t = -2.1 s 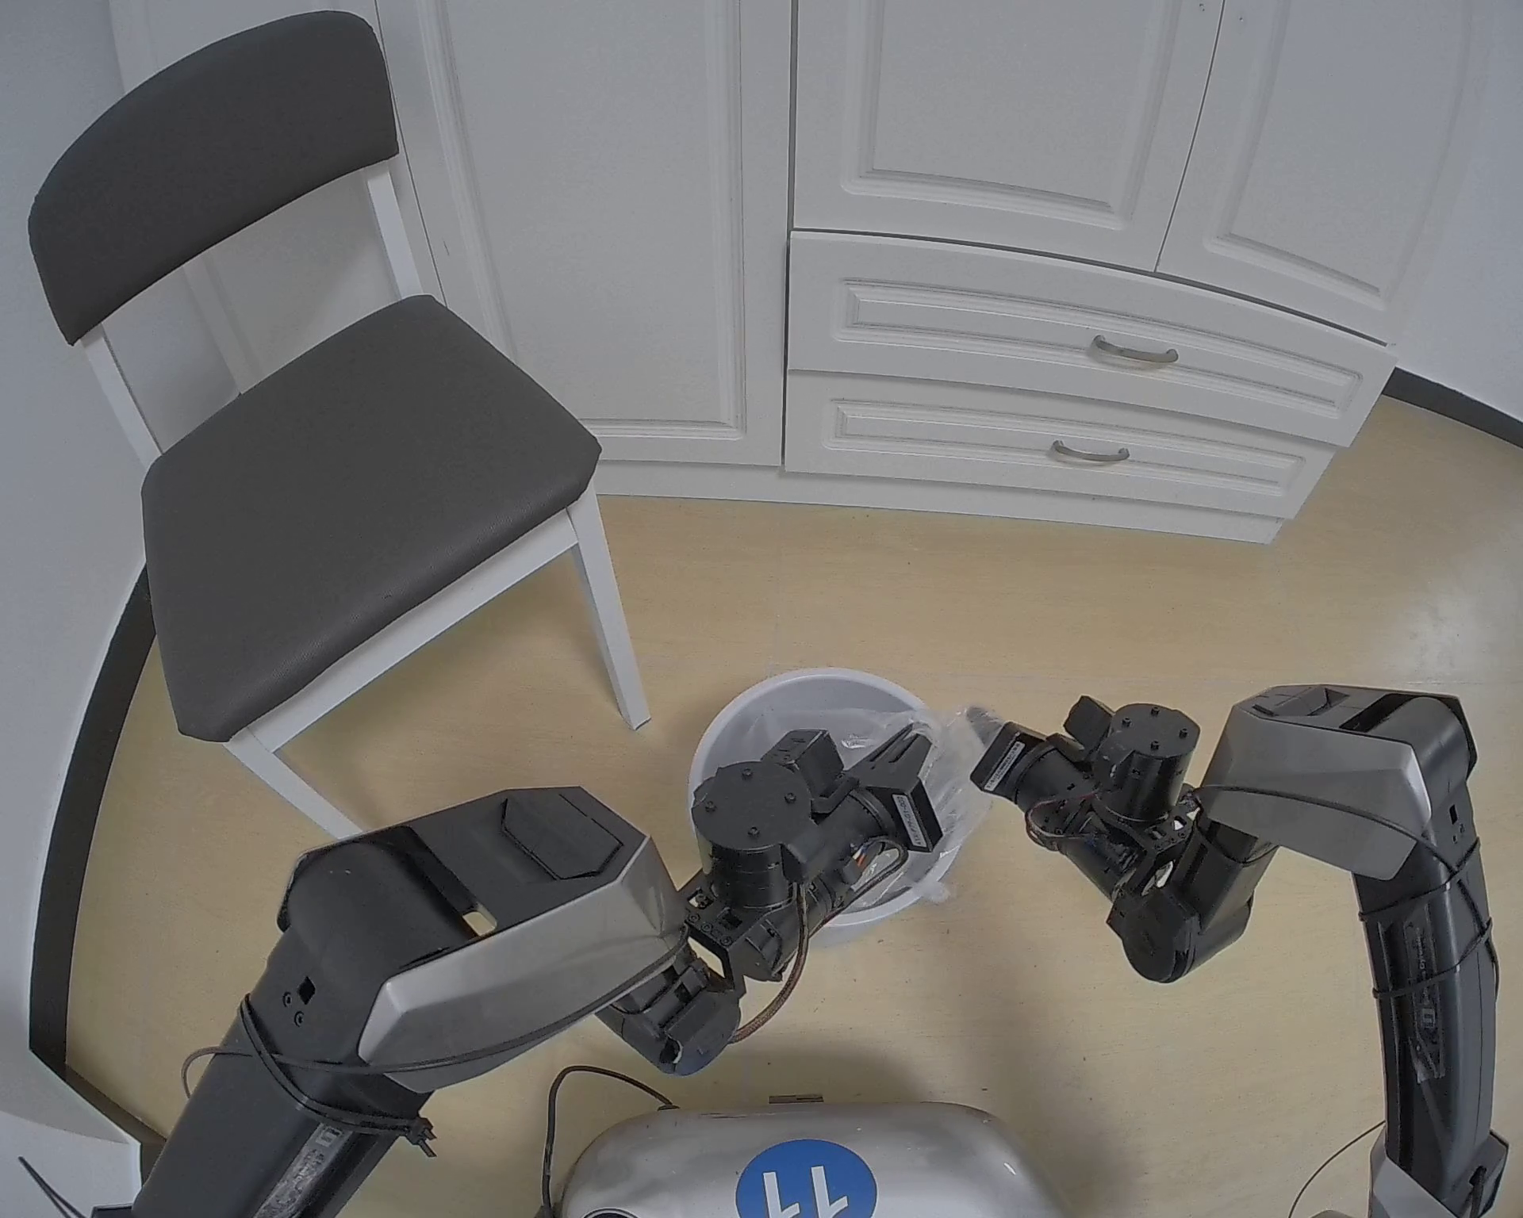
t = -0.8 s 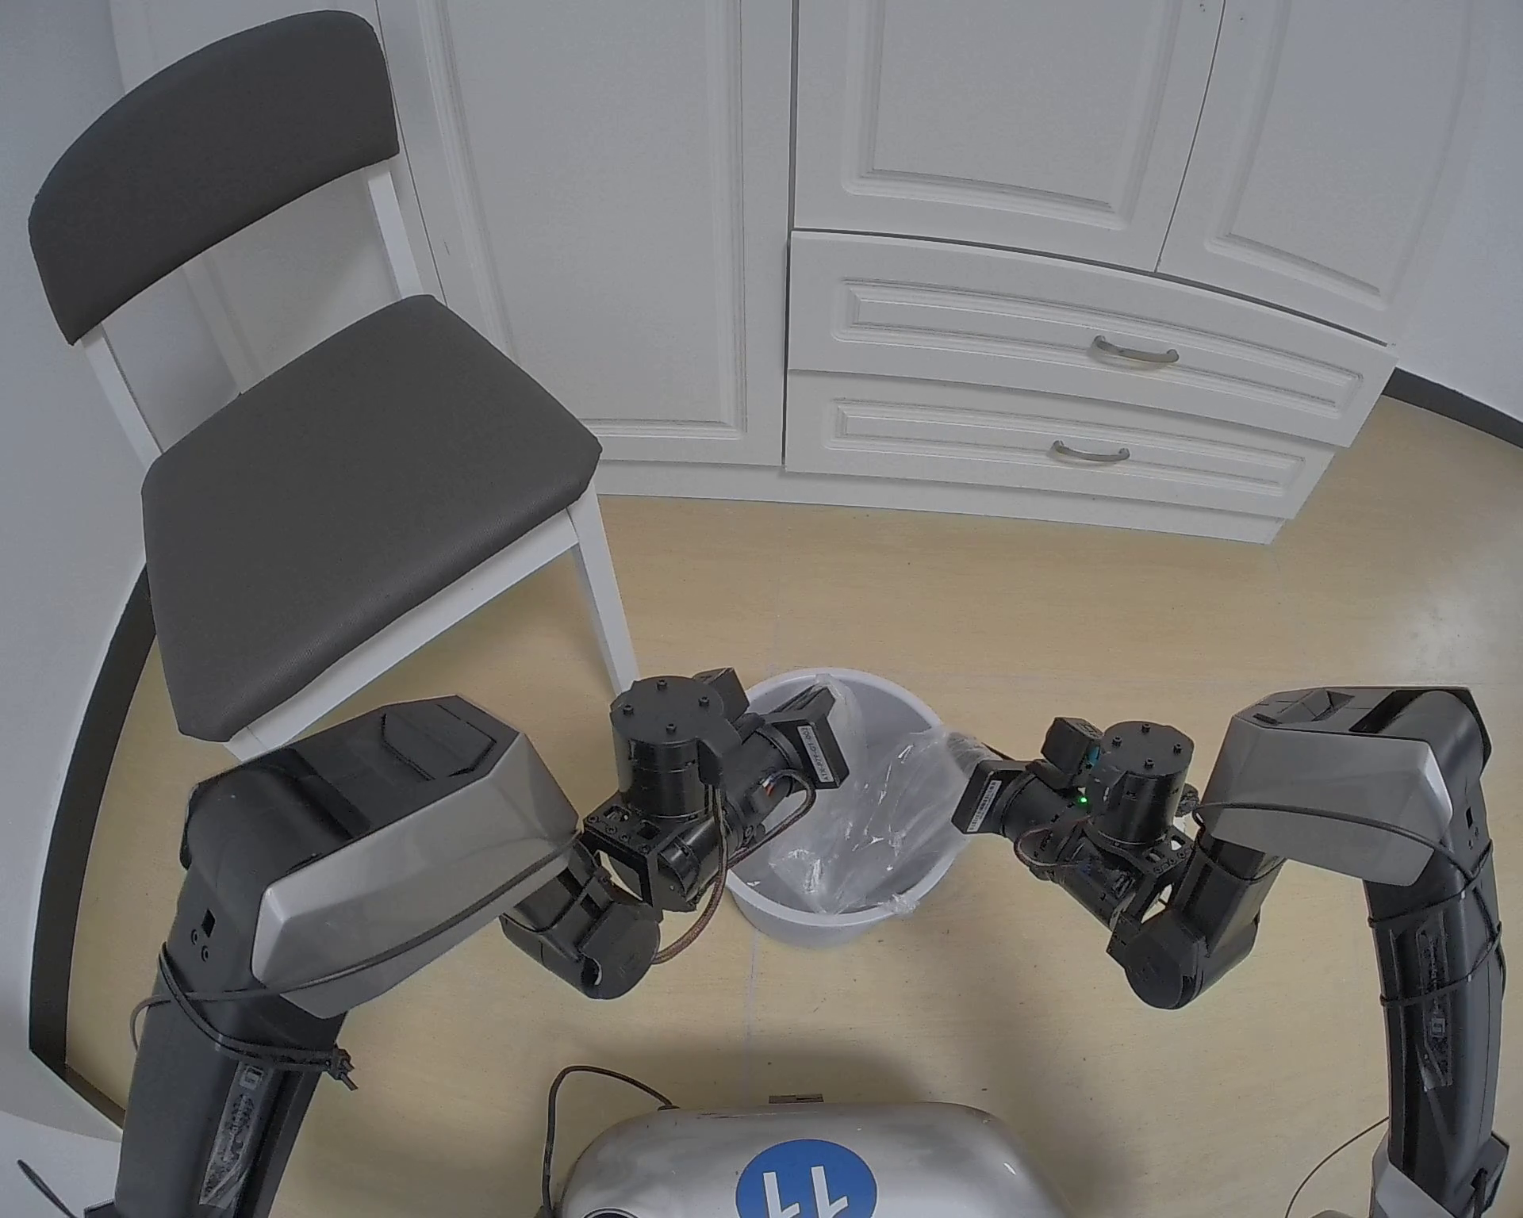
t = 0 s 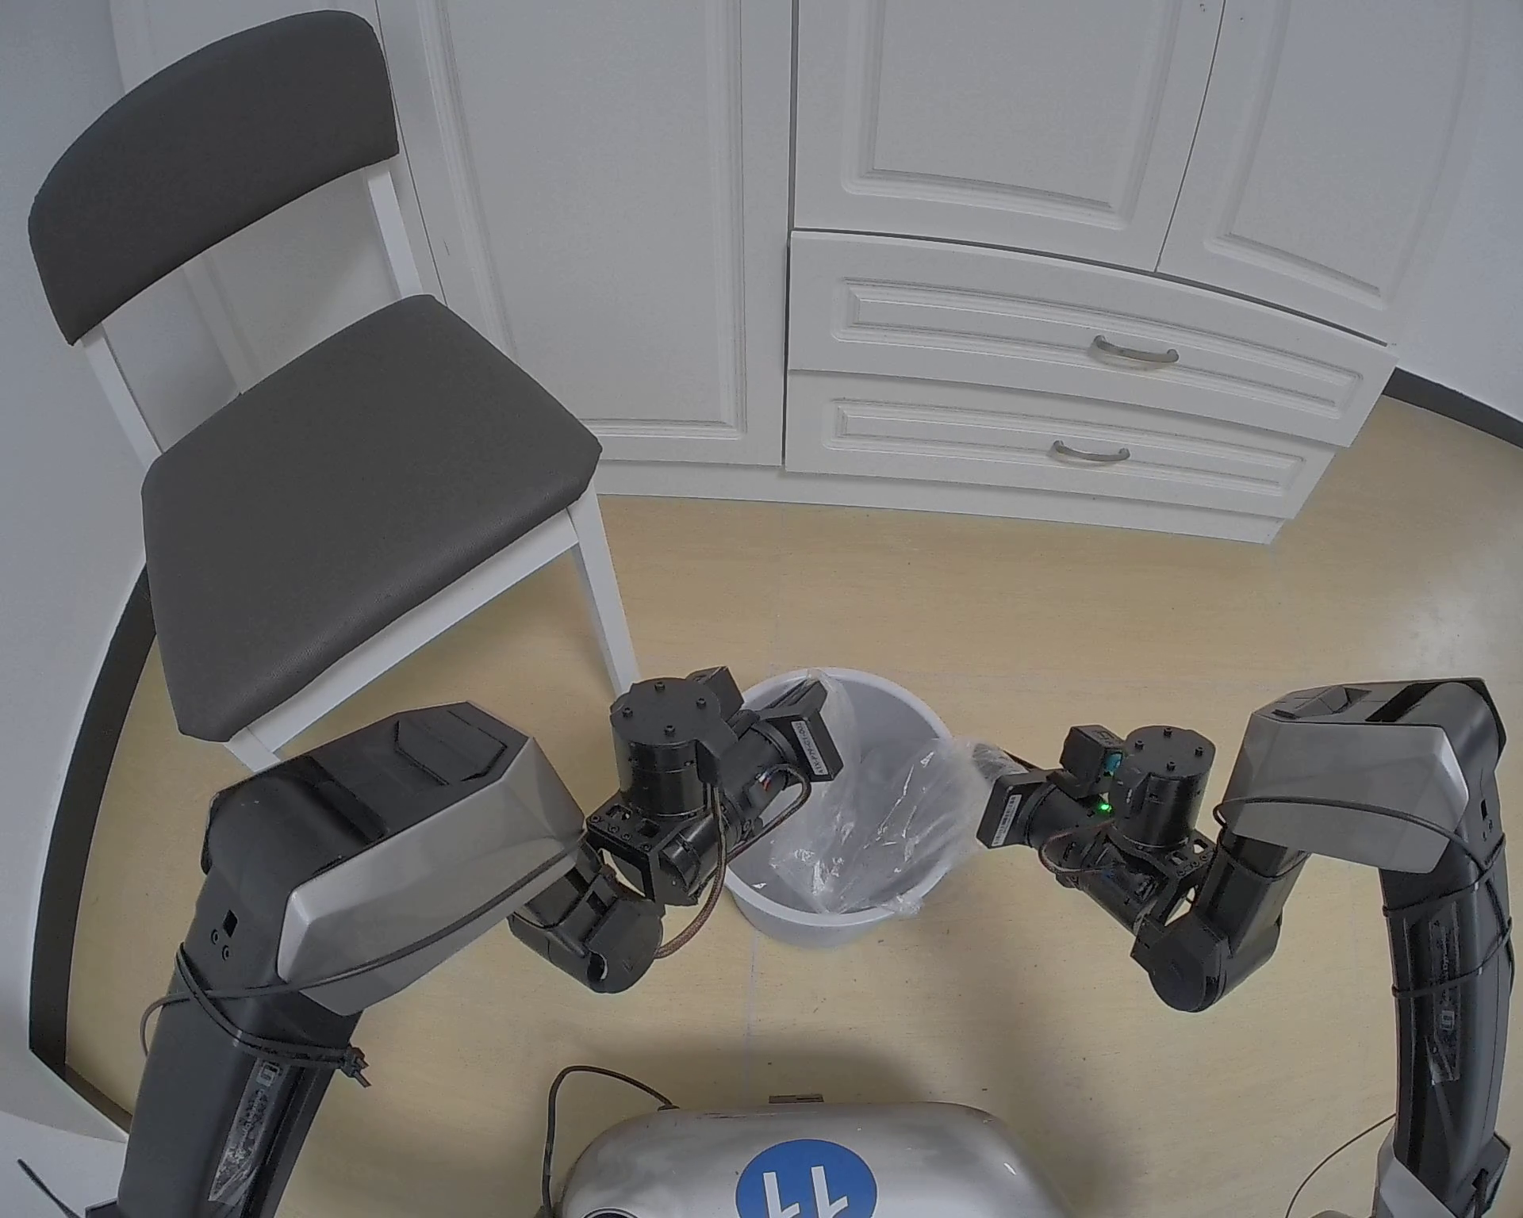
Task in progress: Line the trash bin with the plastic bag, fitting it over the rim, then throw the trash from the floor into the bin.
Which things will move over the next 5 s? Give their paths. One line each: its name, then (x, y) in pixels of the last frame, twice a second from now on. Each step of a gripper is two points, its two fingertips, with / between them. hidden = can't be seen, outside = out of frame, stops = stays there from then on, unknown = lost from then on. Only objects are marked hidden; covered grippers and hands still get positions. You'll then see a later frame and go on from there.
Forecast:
clear plastic bag: (861, 806) (876, 811) (876, 809) (876, 811) (876, 809) (876, 806) (873, 806) (873, 809) (876, 814) (878, 809) (892, 816)
robot's left gripper: (815, 685)/(820, 684) (788, 681)/(794, 680) (754, 667)/(760, 666) (743, 677)/(749, 676) (733, 676)/(739, 676) (717, 677)/(723, 677) (710, 677)/(717, 677) (702, 686)/(708, 686) (690, 703)/(696, 704) (662, 686)/(668, 687) (651, 710)/(658, 711)
robot's right gripper: (978, 752)/(983, 752) (1023, 778)/(1028, 777) (1038, 784)/(1042, 783) (1045, 777)/(1049, 775) (1065, 770)/(1070, 769) (1073, 767)/(1078, 766) (1082, 760)/(1087, 759) (1088, 767)/(1093, 766) (1100, 782)/(1106, 780) (1118, 793)/(1123, 791) (1136, 824)/(1142, 821)

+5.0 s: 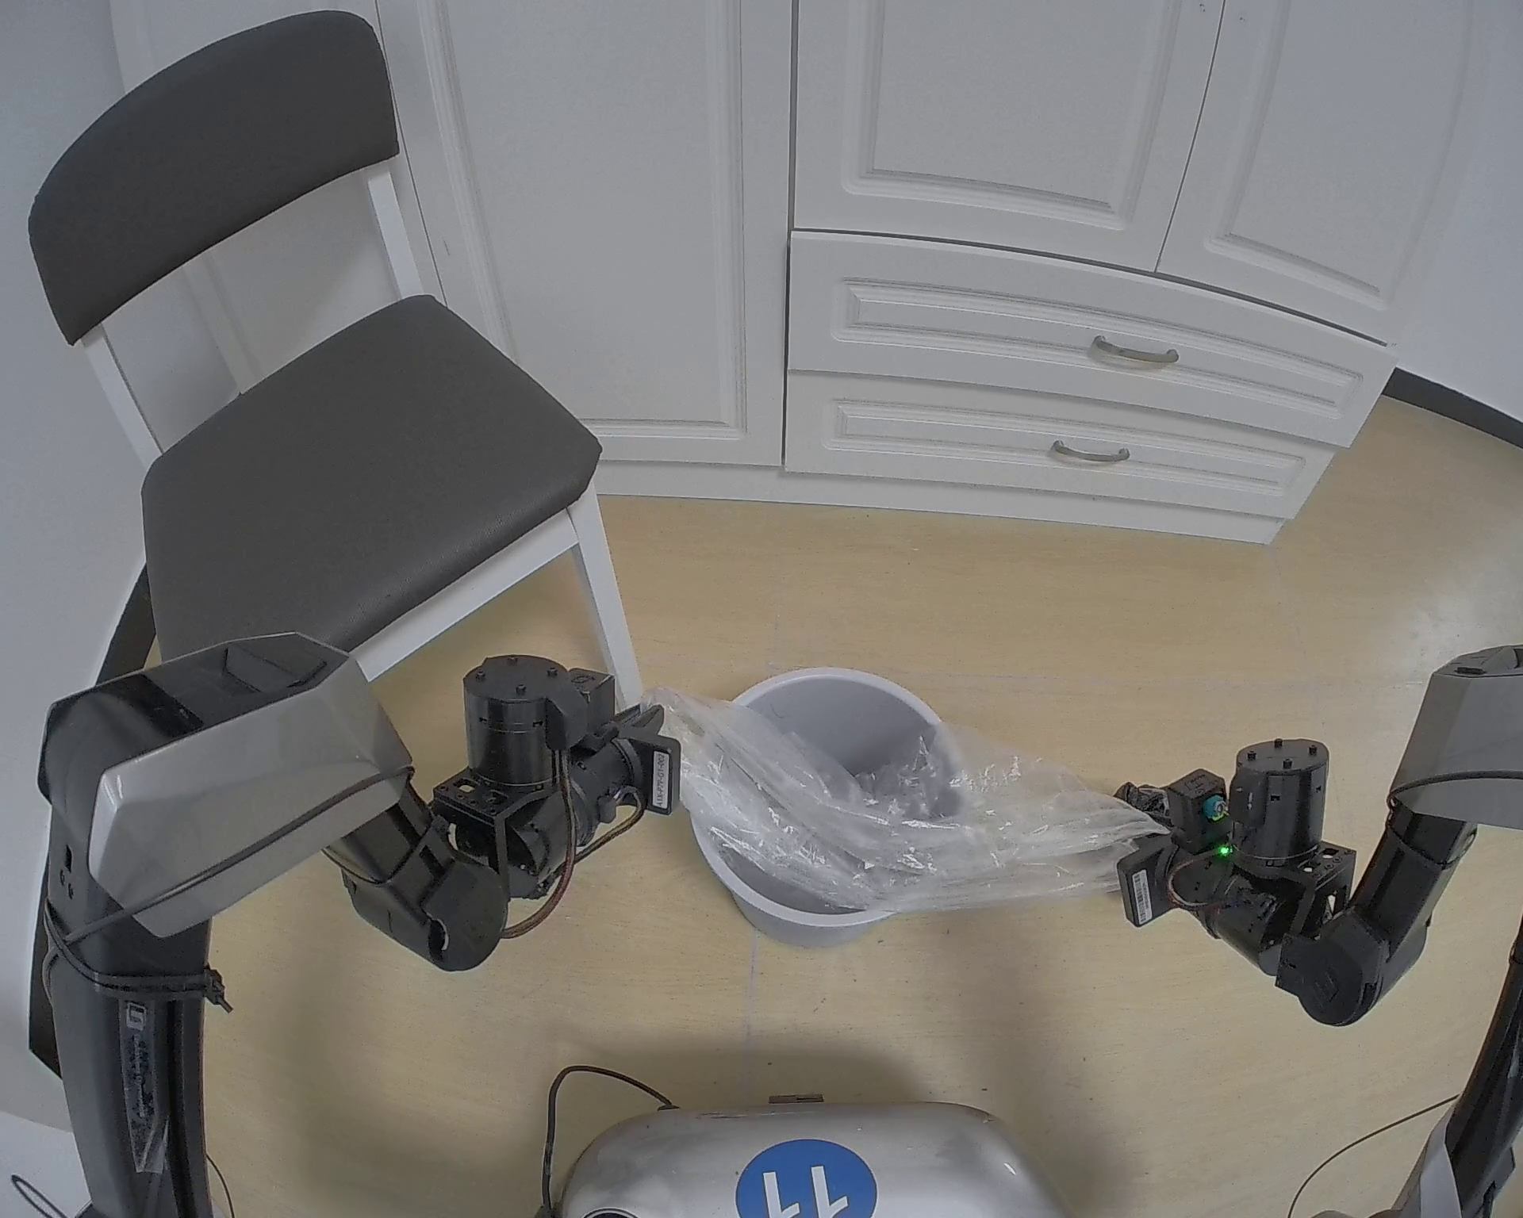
clear plastic bag: (892, 816) (895, 812) (897, 809) (894, 807) (892, 824) (889, 846) (884, 864) (880, 871) (876, 871) (873, 869) (892, 863)
robot's left gripper: (651, 710)/(658, 711) (612, 708)/(618, 710) (640, 699)/(646, 700) (689, 712)/(695, 713) (698, 731)/(703, 732) (671, 774)/(676, 776) (637, 822)/(642, 824) (646, 822)/(651, 823) (661, 815)/(666, 817) (661, 782)/(666, 783) (651, 776)/(656, 777)
robot's right gripper: (1136, 824)/(1142, 821) (1159, 839)/(1164, 836) (1159, 818)/(1164, 815) (1146, 782)/(1151, 780) (1108, 783)/(1113, 782) (1111, 888)/(1115, 886) (1122, 938)/(1126, 934) (1112, 923)/(1116, 920) (1084, 916)/(1088, 913) (1054, 937)/(1136, 878) (1107, 940)/(1153, 869)

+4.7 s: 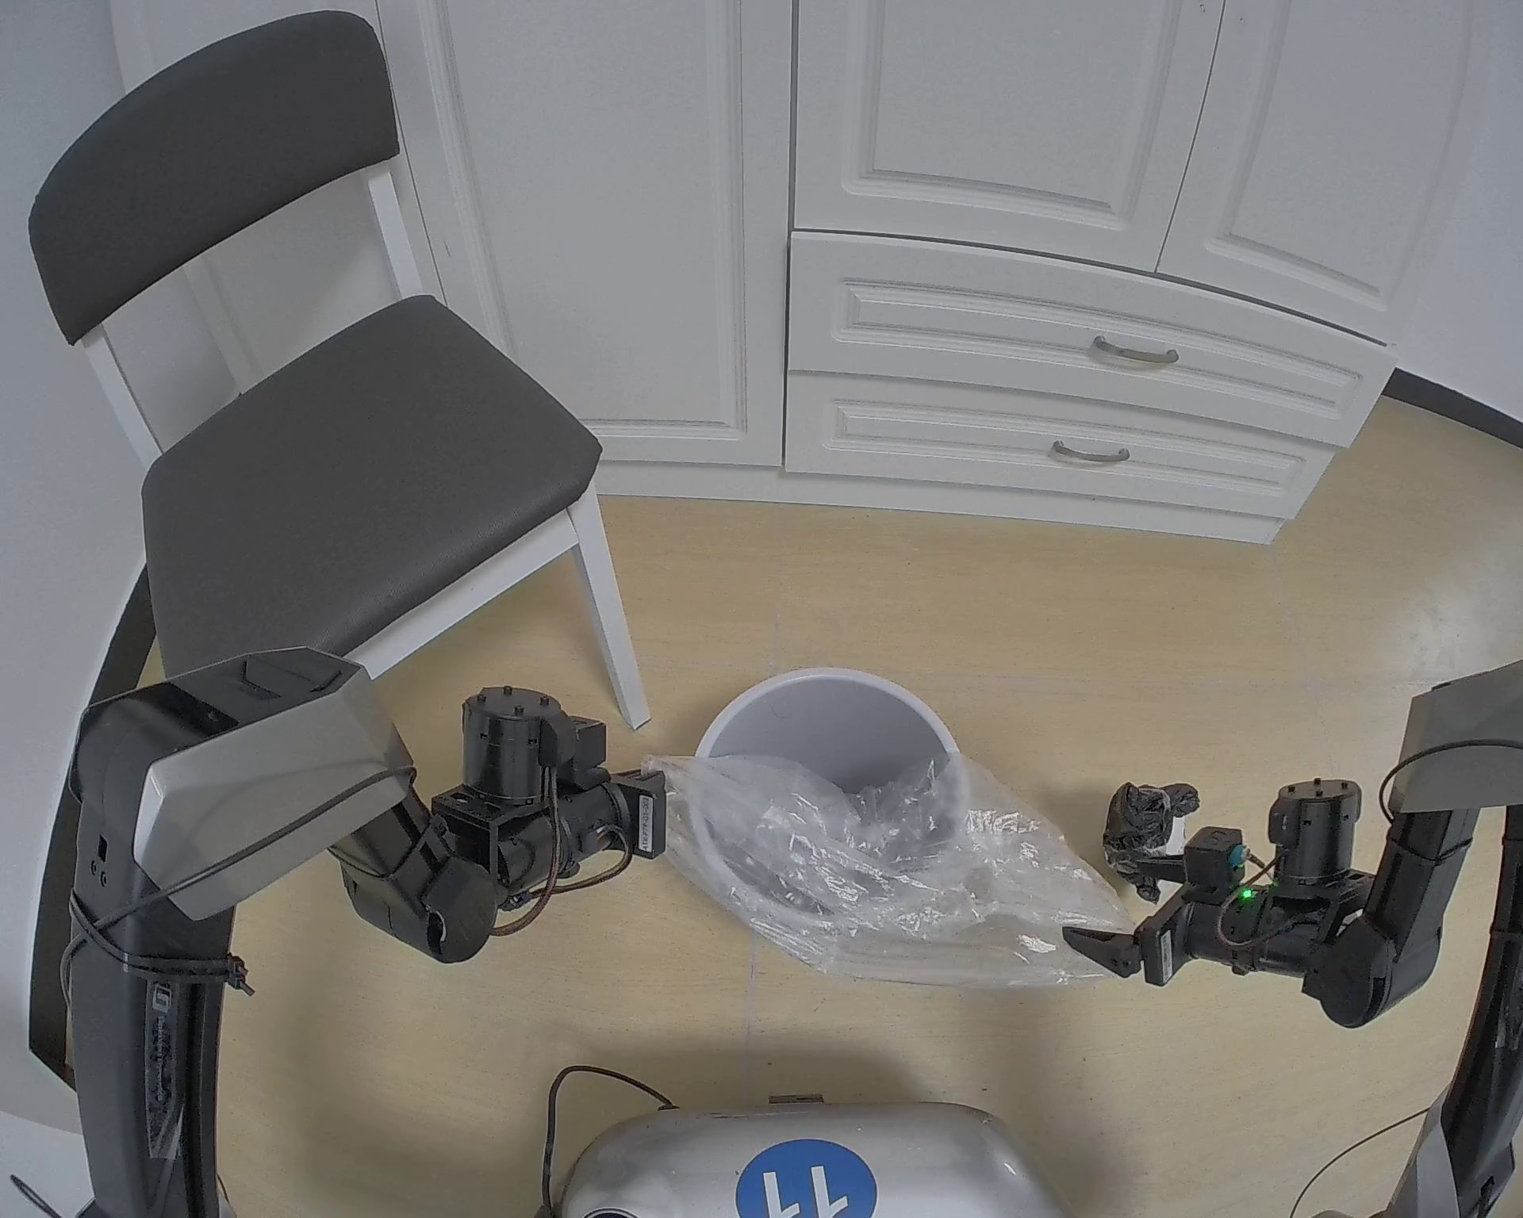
clear plastic bag: (873, 868) (904, 859) (897, 854) (885, 859) (877, 857) (873, 854) (869, 845) (865, 842) (857, 866) stops
robot's left gripper: (655, 775)/(661, 776) (645, 784)/(650, 785) (631, 784)/(636, 785) (624, 784)/(630, 785) (649, 796)/(655, 798) (684, 802)/(691, 804) (736, 743)/(743, 742) (714, 751)/(720, 750) (652, 821)/(657, 821) (625, 820)/(674, 822) (589, 818)/(685, 826)
robot's right gripper: (1069, 935)/(1140, 871) (1135, 934)/(1172, 864) (1151, 910)/(1186, 846) (1184, 823)/(1231, 769) (1107, 780)/(1198, 739) (998, 793)/(1107, 759) (998, 794)/(1107, 762) (997, 811)/(1105, 776) (949, 855)/(1057, 813) (878, 886)/(978, 806) (867, 866)/(958, 780)

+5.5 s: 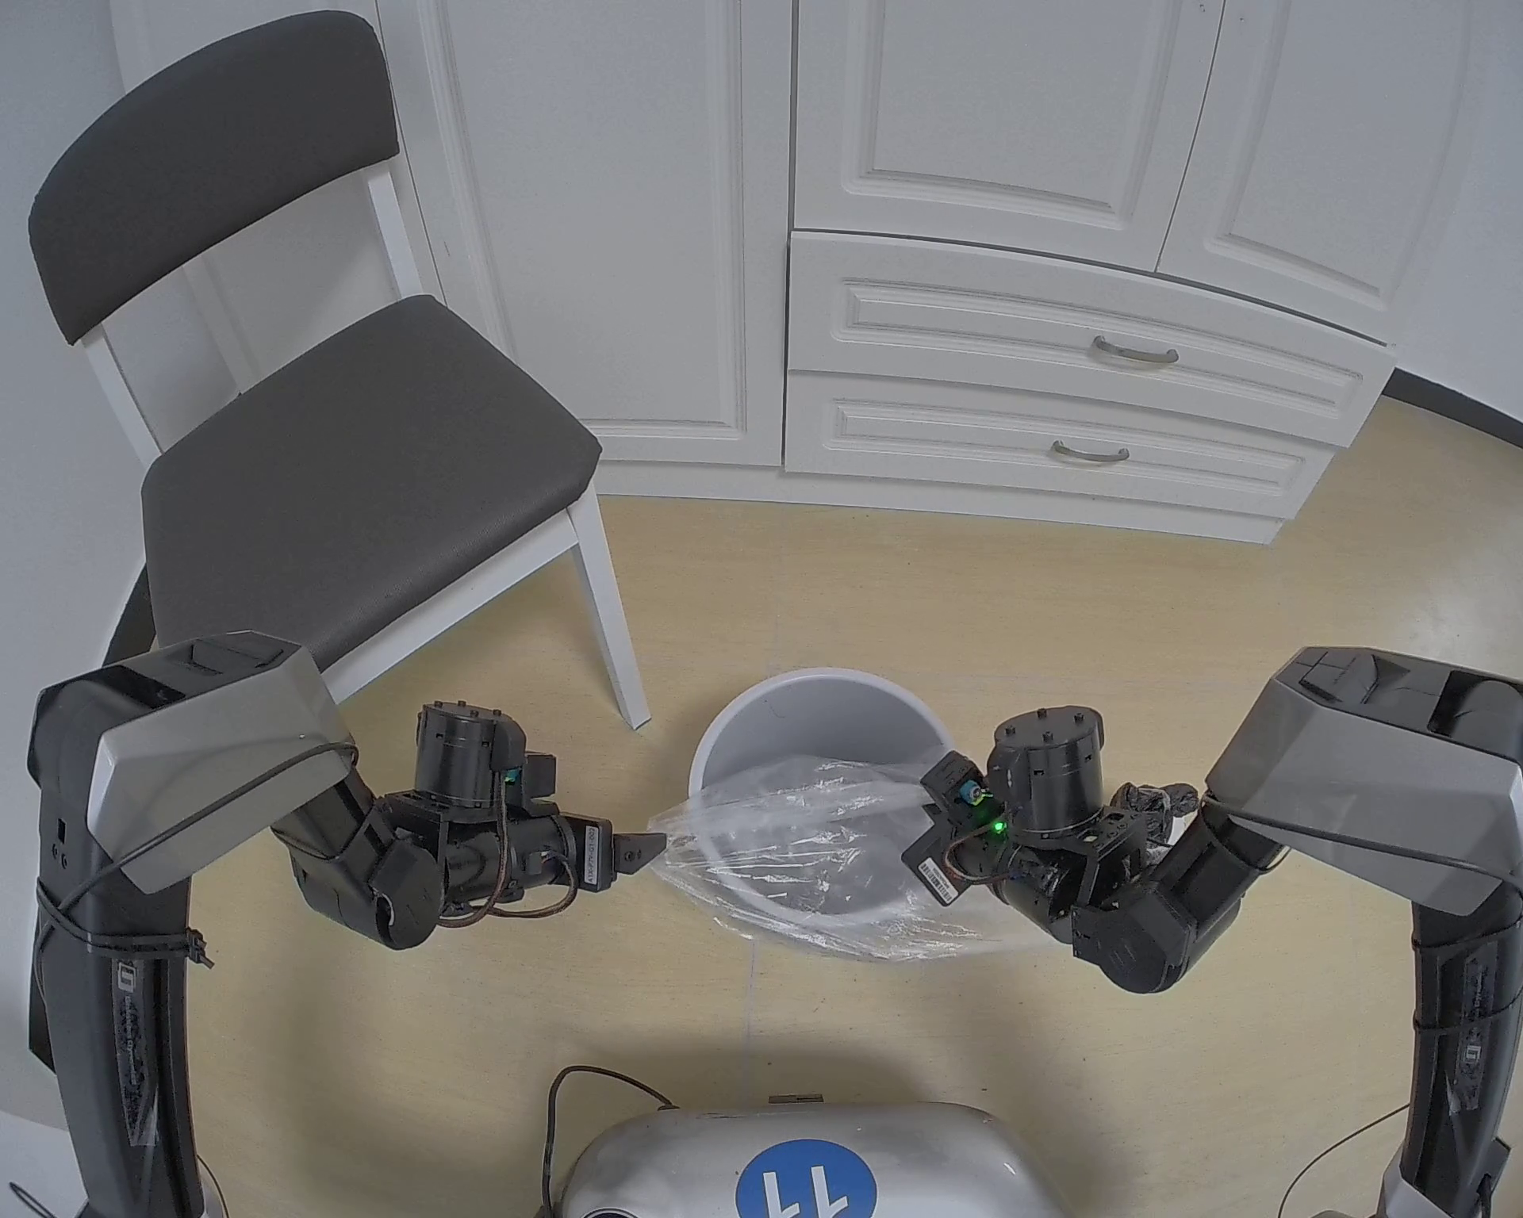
clear plastic bag: (852, 859) (839, 815) (829, 775) stops
robot's left gripper: (566, 821)/(661, 838) (557, 809)/(652, 825) (532, 769)/(628, 782) (532, 739)/(628, 747) (561, 731)/(661, 743) (653, 706)/(752, 718) (639, 688)/(736, 693) (626, 691)/(721, 690) stops
robot's right gripper: (927, 795)/(932, 790) (893, 700)/(898, 697) (848, 630)/(853, 629) (803, 632)/(886, 619) (799, 645)/(904, 619) (758, 624)/(868, 598) (803, 733)/(907, 670) (880, 833)/(967, 743) (953, 955)/(1032, 850) (848, 797)/(957, 722) (838, 805)/(933, 742)

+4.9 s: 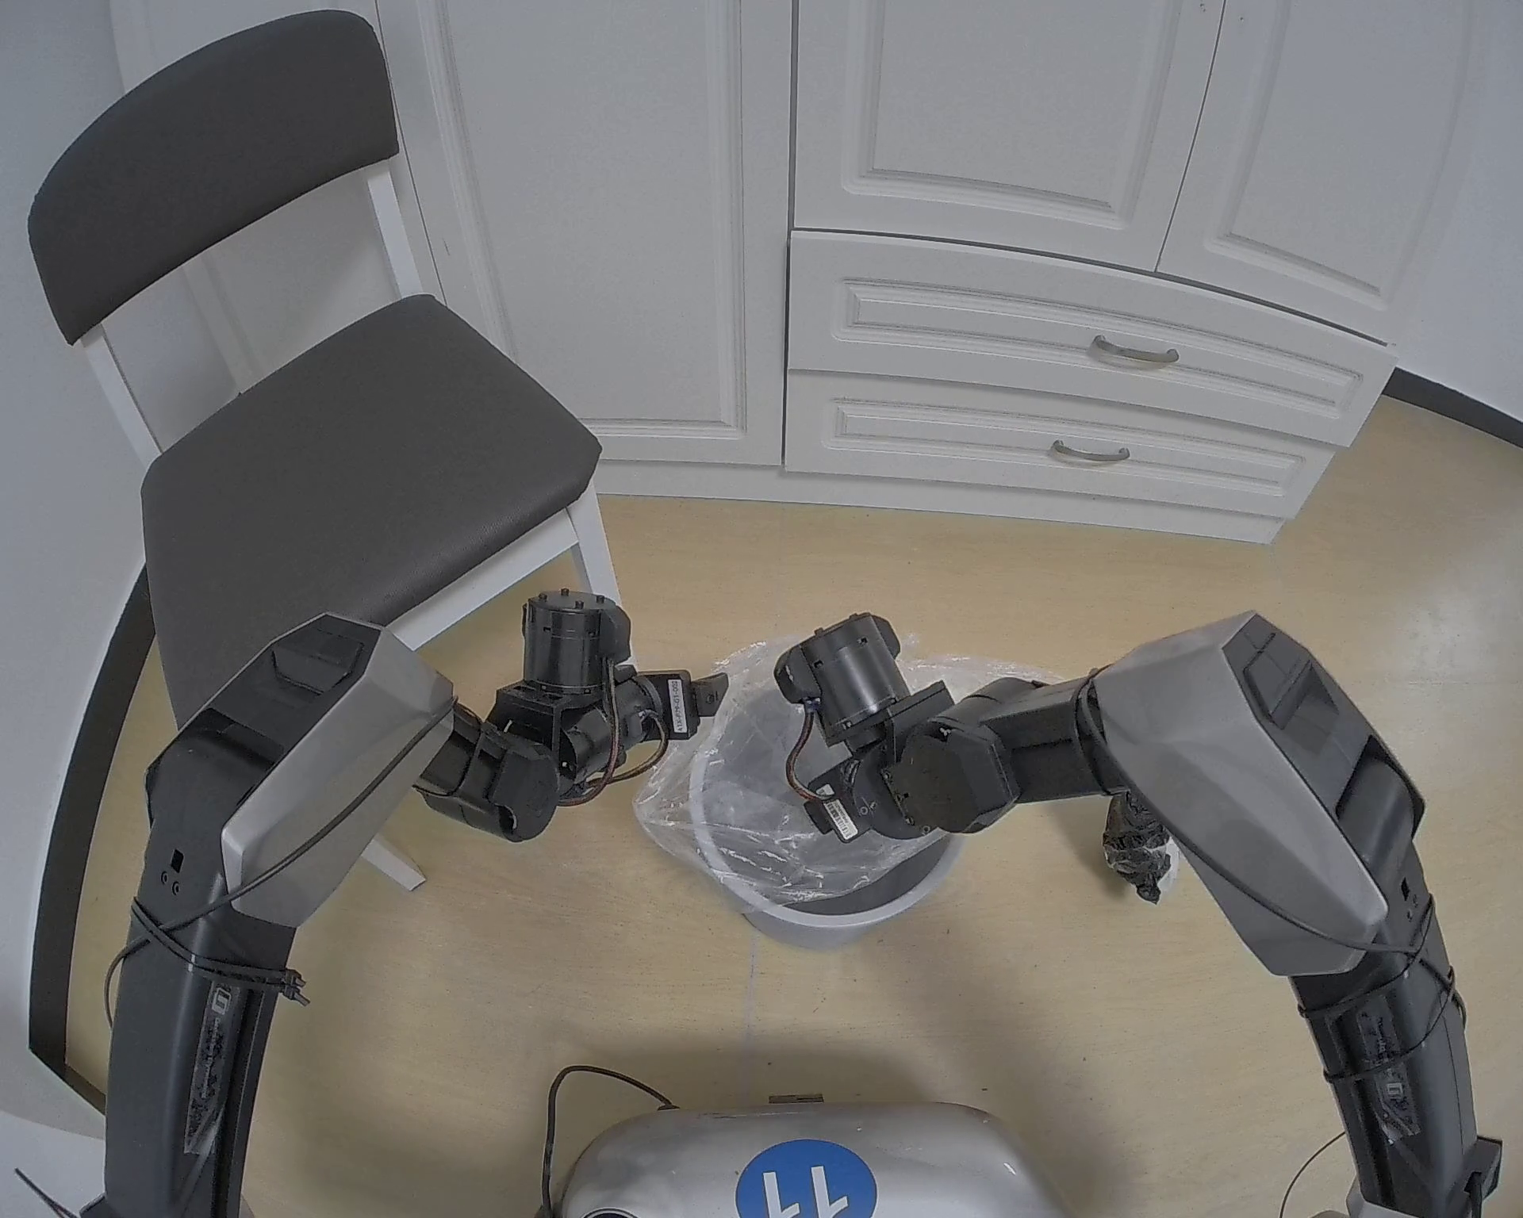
clear plastic bag: (833, 761) (852, 785) (853, 798) (849, 793) (855, 798) (855, 801) (848, 806) (840, 811) (826, 811) stops
robot's left gripper: (622, 682)/(721, 678) (622, 683)/(720, 680) (621, 685)/(719, 682) (608, 692)/(709, 690) (629, 745)/(736, 762) (624, 791)/(729, 821) (596, 828)/(693, 876) (577, 829)/(669, 872) (546, 804)/(639, 842) (558, 791)/(650, 834) (578, 744)/(677, 771)
robot's right gripper: (833, 796)/(931, 733) (897, 884)/(979, 799) (896, 931)/(980, 836) (811, 994)/(903, 905) (801, 920)/(916, 848) (912, 770)/(1029, 741) (1015, 783)/(1118, 757) (1028, 805)/(1124, 782) (1011, 848)/(1106, 820) (1011, 800)/(1113, 772) (963, 749)/(1065, 740)

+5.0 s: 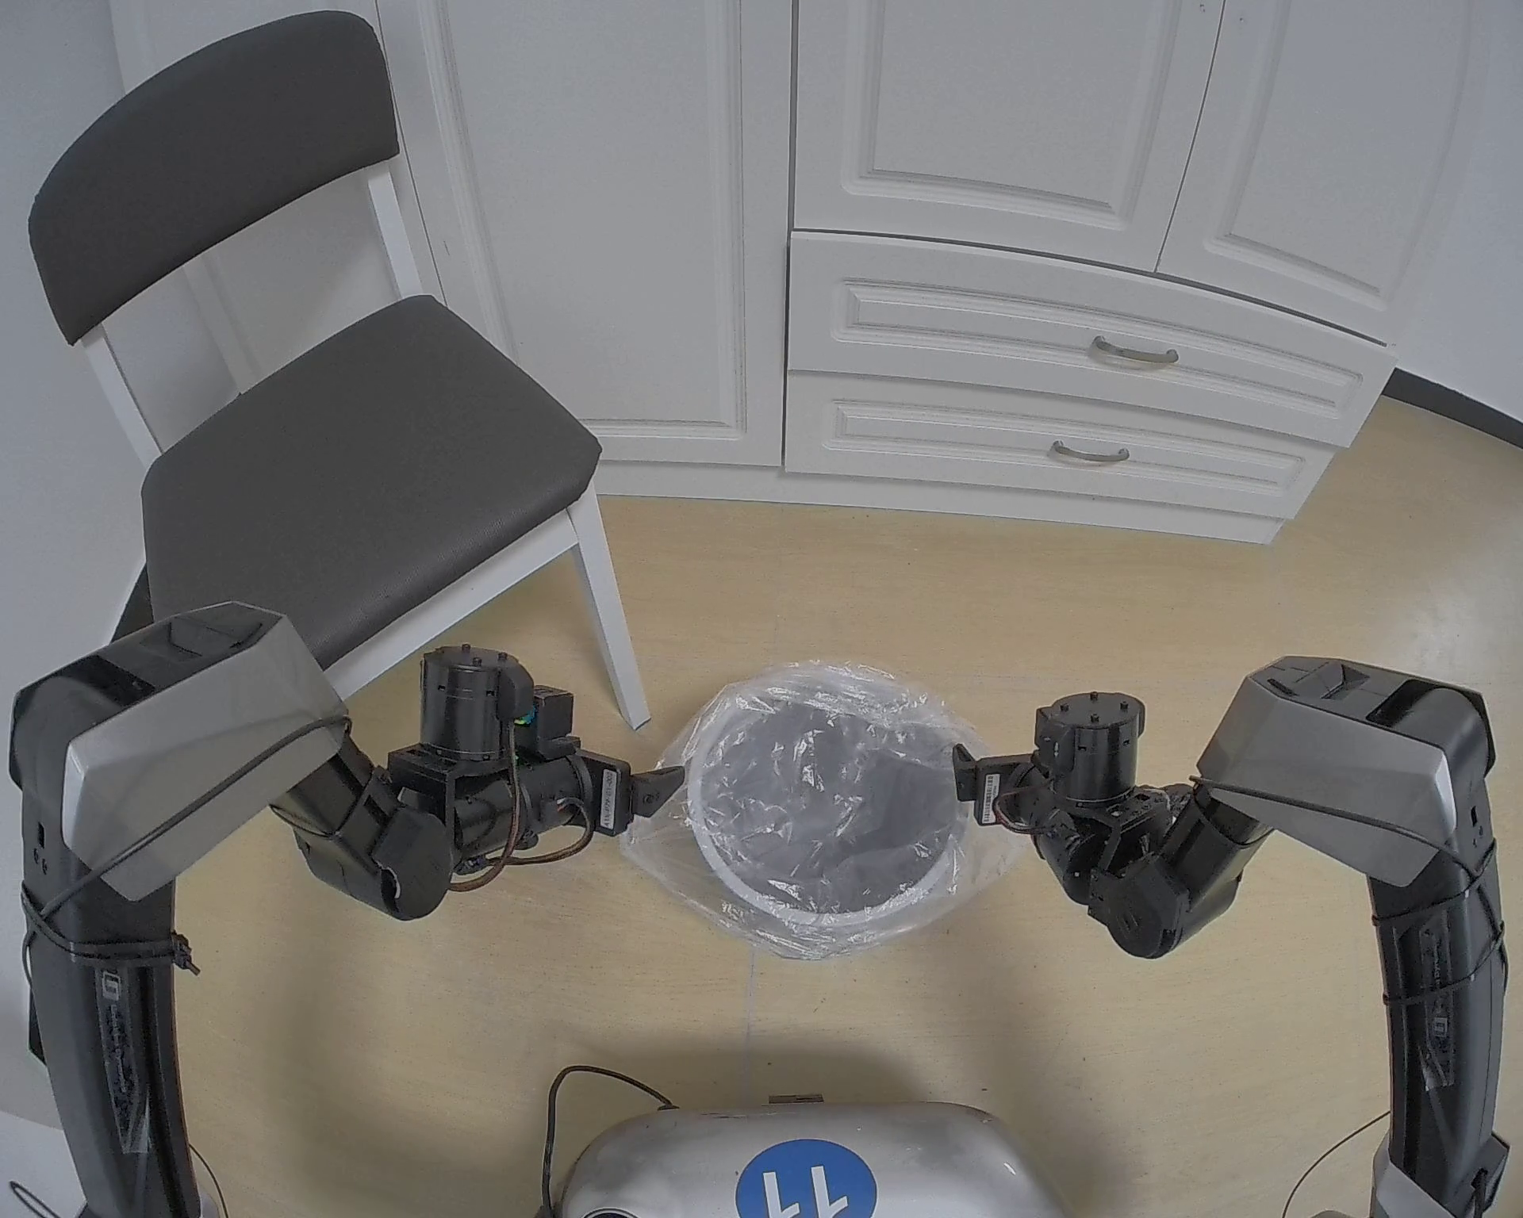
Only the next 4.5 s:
clear plastic bag: (823, 806) (819, 802) (816, 802) (823, 799) (821, 792) (804, 821) (790, 831) (750, 846) stops
light grey round trash bin: (826, 806) (826, 806) (826, 806) (826, 806) (826, 806) (809, 818) (793, 828) (748, 849) stops
robot's left gripper: (578, 744)/(677, 771) (612, 747)/(711, 761) (611, 713)/(707, 704) (594, 692)/(688, 676) (599, 683)/(691, 659) (587, 728)/(679, 708) (569, 719)/(663, 698) (569, 711)/(669, 696) (566, 696)/(668, 681) (565, 693)/(670, 678)
robot's right gripper: (963, 749)/(1065, 740) (932, 717)/(1029, 727) (939, 688)/(1035, 704) (953, 686)/(1045, 704) (950, 703)/(1039, 722) (950, 735)/(1038, 751) (941, 774)/(1030, 784) (889, 863)/(984, 858) (948, 818)/(1045, 803) (927, 761)/(1032, 750)

